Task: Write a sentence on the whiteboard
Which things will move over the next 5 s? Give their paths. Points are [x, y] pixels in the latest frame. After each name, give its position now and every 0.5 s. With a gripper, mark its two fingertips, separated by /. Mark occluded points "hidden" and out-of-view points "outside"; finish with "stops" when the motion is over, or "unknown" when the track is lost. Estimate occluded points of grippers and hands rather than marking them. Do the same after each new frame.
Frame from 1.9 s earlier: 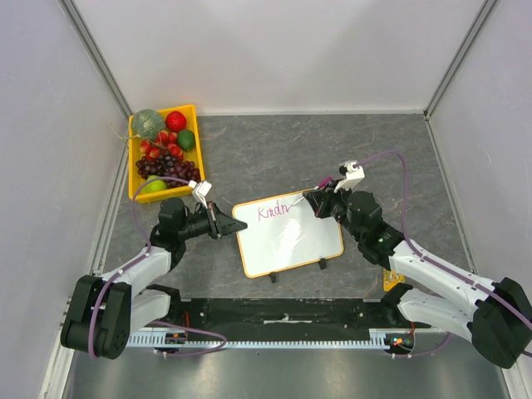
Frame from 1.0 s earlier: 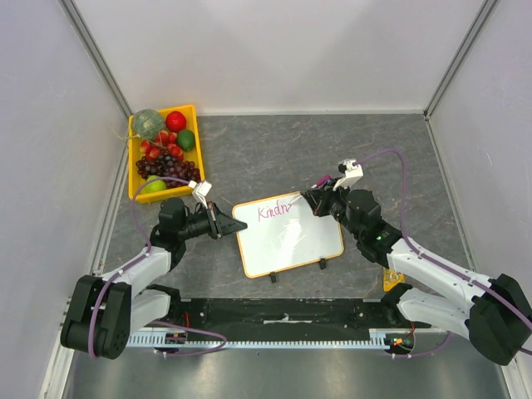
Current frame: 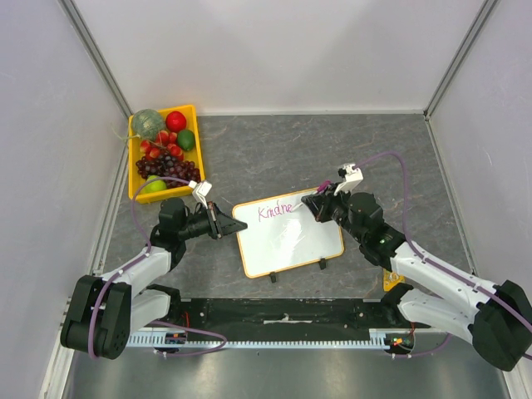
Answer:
white marker with magenta cap: [311, 196] [312, 195] [315, 190] [317, 186] [316, 187] [314, 188] [312, 190] [313, 192] [314, 195] [316, 193] [320, 189]
robot's right gripper: [306, 197]/[306, 197] [307, 196]/[308, 196] [310, 187]/[310, 187] [312, 186]/[312, 186] [311, 187]/[311, 187] [309, 187]/[309, 187] [308, 191]/[308, 191] [311, 195]/[311, 195] [310, 196]/[310, 196] [309, 195]/[310, 195] [316, 189]/[316, 189]

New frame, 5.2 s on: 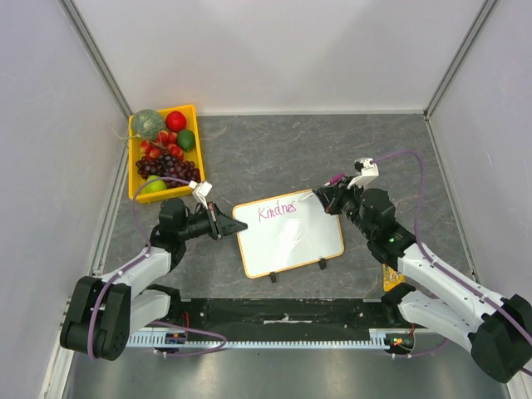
white marker with magenta cap: [321, 188] [320, 188] [319, 187] [319, 189] [321, 192] [320, 193] [318, 193] [328, 183] [334, 186] [332, 185] [328, 184]
robot's right gripper: [317, 188]/[317, 188] [317, 188]/[317, 188] [315, 187]/[315, 186] [316, 190]/[316, 190] [317, 193]/[317, 193] [315, 194]/[315, 194] [313, 193]/[313, 193] [320, 184]/[320, 184] [328, 186]/[328, 186] [328, 185]/[328, 185] [324, 184]/[324, 184]

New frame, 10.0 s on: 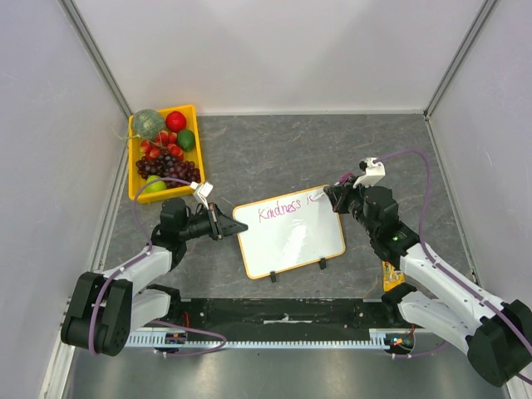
white marker with magenta cap: [332, 187] [331, 190] [331, 189] [335, 187] [334, 190] [323, 196] [298, 208] [296, 211] [300, 209] [297, 211] [286, 214]
robot's right gripper: [328, 188]/[329, 188] [326, 190]/[327, 190] [327, 189]/[327, 189] [327, 188]/[327, 188] [329, 191]/[330, 191] [317, 197]/[317, 197] [291, 209]/[291, 209] [292, 211]/[292, 211] [295, 209]/[295, 209] [290, 214]/[290, 214] [281, 214]/[282, 214]

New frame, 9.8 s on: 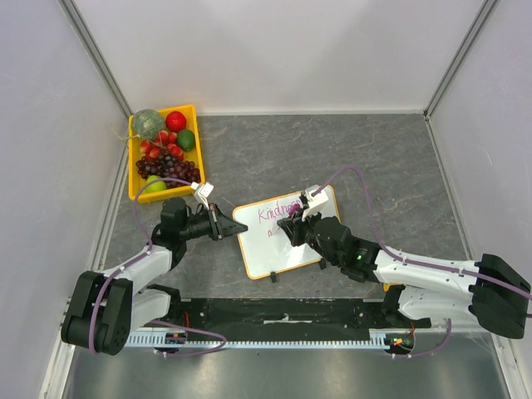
white marker with magenta cap: [285, 219] [287, 217] [288, 216] [289, 218] [291, 220] [297, 205] [296, 211] [296, 213] [295, 213] [293, 214] [293, 217]
robot's right gripper: [282, 220]/[282, 219] [283, 216]/[283, 216] [284, 215]/[284, 215] [285, 218]/[285, 218] [287, 220]/[287, 220] [291, 207]/[291, 207] [290, 213]/[290, 212] [292, 214]/[292, 214] [291, 213]/[291, 213] [289, 214]/[289, 214] [289, 218]/[289, 218]

